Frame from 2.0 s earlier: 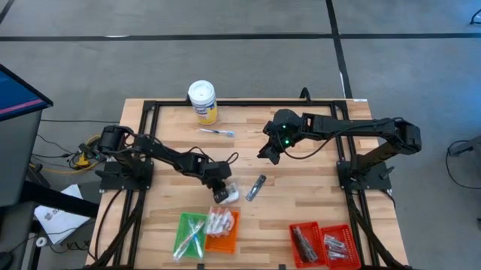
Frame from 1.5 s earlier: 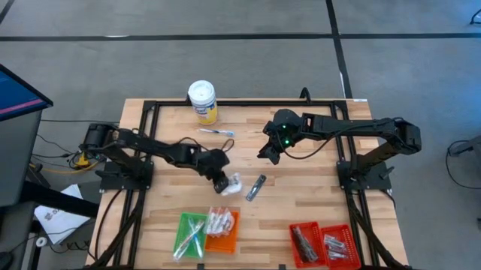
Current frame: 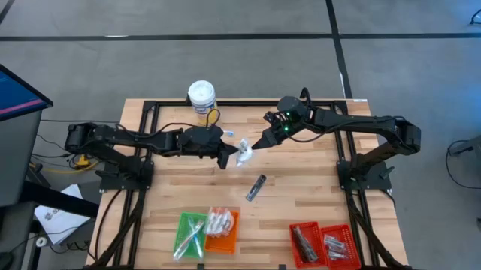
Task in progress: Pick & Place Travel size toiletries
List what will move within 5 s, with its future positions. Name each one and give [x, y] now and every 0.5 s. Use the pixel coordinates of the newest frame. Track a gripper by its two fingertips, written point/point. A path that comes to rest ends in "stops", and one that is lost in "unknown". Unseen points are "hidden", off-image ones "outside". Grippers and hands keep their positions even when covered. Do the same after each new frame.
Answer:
clear bag with white vanity kit: [244, 153] [245, 150] [245, 148] [246, 145] [247, 142] [250, 150] [255, 162] [259, 173] [256, 171] [254, 169] [252, 168]
robot's left gripper: [237, 149]/[237, 149] [238, 145]/[238, 145] [239, 145]/[239, 145] [238, 144]/[238, 145] [231, 127]/[234, 130] [231, 126]/[234, 130] [232, 134]/[231, 136] [242, 147]/[239, 149] [247, 144]/[242, 150] [248, 152]/[242, 158] [247, 154]/[244, 157]
robot's right gripper: [252, 148]/[256, 147] [251, 147]/[255, 147] [253, 147]/[253, 147] [254, 147]/[254, 147] [254, 143]/[254, 143] [252, 142]/[252, 142] [264, 160]/[264, 160] [266, 169]/[266, 169] [262, 168]/[262, 168] [260, 166]/[260, 166] [258, 164]/[258, 164]

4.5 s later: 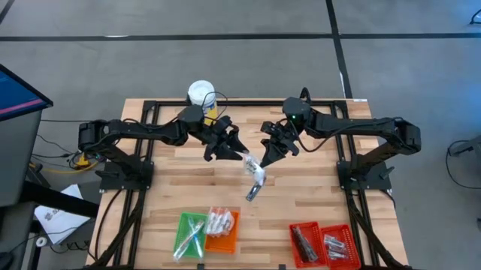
clear bag with white vanity kit: [254, 169] [252, 168] [252, 170] [251, 169] [242, 150] [216, 89] [226, 82] [238, 80] [246, 88] [251, 92] [251, 91]
robot's left gripper: [248, 152]/[242, 158] [247, 154]/[244, 157] [244, 159]/[244, 159] [243, 161]/[243, 161] [236, 143]/[236, 143] [205, 95]/[205, 95] [209, 83]/[209, 83] [221, 83]/[221, 83] [228, 87]/[228, 87] [235, 89]/[235, 89] [234, 89]/[234, 89]
robot's right gripper: [260, 166]/[260, 166] [258, 164]/[258, 164] [256, 160]/[256, 160] [256, 154]/[254, 154] [251, 138]/[250, 138] [251, 89]/[247, 89] [254, 91]/[250, 86] [249, 96]/[247, 91] [252, 93]/[250, 87] [253, 97]/[250, 91] [253, 98]/[250, 95]

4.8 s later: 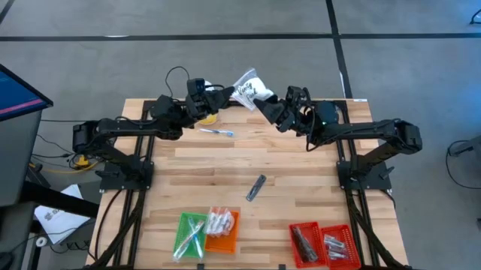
clear bag with white vanity kit: [251, 90] [250, 94] [245, 107] [240, 117] [240, 119] [240, 119] [239, 119] [238, 120] [238, 120] [235, 121] [220, 128]
robot's left gripper: [234, 88]/[234, 88] [234, 92]/[233, 92] [232, 100]/[227, 100] [232, 113]/[225, 113] [233, 117]/[228, 117] [230, 112]/[226, 113] [230, 118]/[225, 118] [230, 119]/[225, 119] [229, 118]/[226, 119] [228, 119]/[228, 119] [213, 124]/[213, 124]
robot's right gripper: [253, 99]/[249, 94] [251, 98]/[251, 97] [246, 111]/[246, 111] [241, 121]/[241, 121] [241, 121]/[240, 121] [241, 121]/[240, 121] [241, 121]/[240, 121] [239, 122]/[239, 122] [239, 122]/[239, 122] [240, 122]/[239, 121] [250, 117]/[246, 115]

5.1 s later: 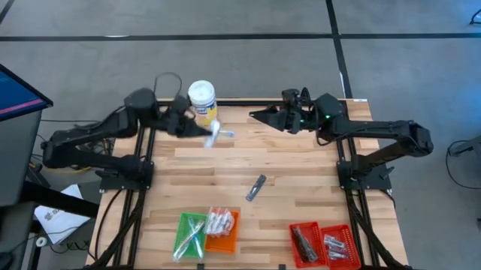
clear bag with white vanity kit: [213, 133] [238, 187] [241, 219] [229, 226] [225, 226] stops
robot's left gripper: [212, 132]/[212, 132] [231, 187]/[231, 187] [247, 221]/[247, 221] [233, 222]/[233, 222] [230, 223]/[230, 223] [228, 228]/[229, 228] [224, 224]/[224, 224] [225, 223]/[229, 224] [227, 213]/[231, 214] [233, 232]/[233, 232] [233, 220]/[233, 220]
robot's right gripper: [254, 116]/[248, 115] [285, 146]/[270, 141] [306, 188]/[286, 181] [304, 213]/[284, 205] [301, 214]/[283, 205] [298, 210]/[280, 201] [298, 210]/[280, 201] [297, 210]/[280, 201] [297, 210]/[280, 201] [297, 210]/[280, 201] [293, 206]/[277, 197]

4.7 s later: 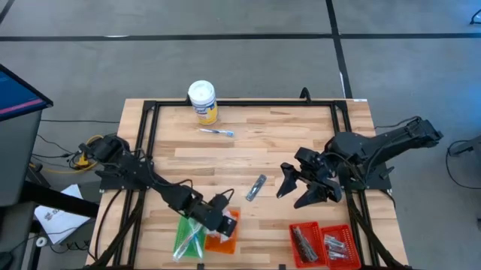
robot's left gripper: [231, 229]/[231, 229] [234, 215]/[234, 215] [236, 214]/[236, 214] [233, 217]/[233, 217] [234, 215]/[234, 215] [244, 189]/[244, 189] [247, 170]/[247, 170] [237, 178]/[237, 178] [241, 177]/[241, 177] stops
robot's right gripper: [294, 207]/[278, 198] [292, 206]/[277, 197] [293, 206]/[277, 197] [290, 202]/[275, 194] [290, 202]/[275, 194] [285, 199]/[276, 190] [267, 172]/[271, 160] [266, 194]/[267, 188] [263, 195]/[263, 195] [268, 195]/[268, 195] [259, 186]/[259, 186]

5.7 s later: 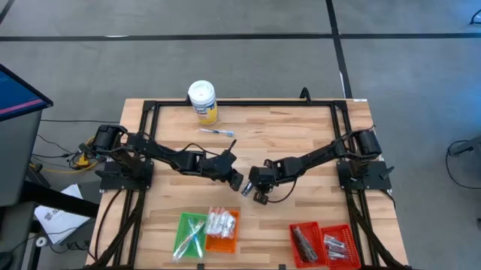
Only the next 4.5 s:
robot's left gripper: [243, 176]/[243, 176] [242, 176]/[242, 176] [241, 174]/[241, 174] [241, 175]/[242, 175] [243, 175]/[243, 175] [243, 175]/[245, 176] [246, 179]/[251, 180] [245, 178]/[250, 179] [255, 183]/[260, 184] [256, 182]/[258, 183]
robot's right gripper: [256, 185]/[256, 185] [264, 176]/[264, 176] [258, 191]/[258, 191] [255, 181]/[255, 181] [257, 184]/[257, 184] stops

